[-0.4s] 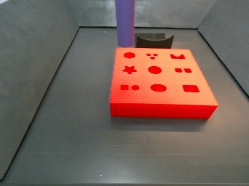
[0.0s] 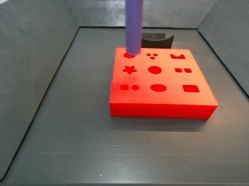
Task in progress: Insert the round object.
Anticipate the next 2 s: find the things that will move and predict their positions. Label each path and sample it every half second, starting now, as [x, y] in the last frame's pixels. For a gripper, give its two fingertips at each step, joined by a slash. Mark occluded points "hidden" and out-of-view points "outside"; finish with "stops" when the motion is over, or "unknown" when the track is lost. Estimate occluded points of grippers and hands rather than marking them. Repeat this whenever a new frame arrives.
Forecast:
purple cylinder peg: [134, 19] [150, 31] [152, 36] [154, 42] [157, 47]
robot gripper: outside [142, 11]/[161, 9] [144, 20]/[163, 19] [147, 30]/[165, 28] [149, 39]/[167, 37]

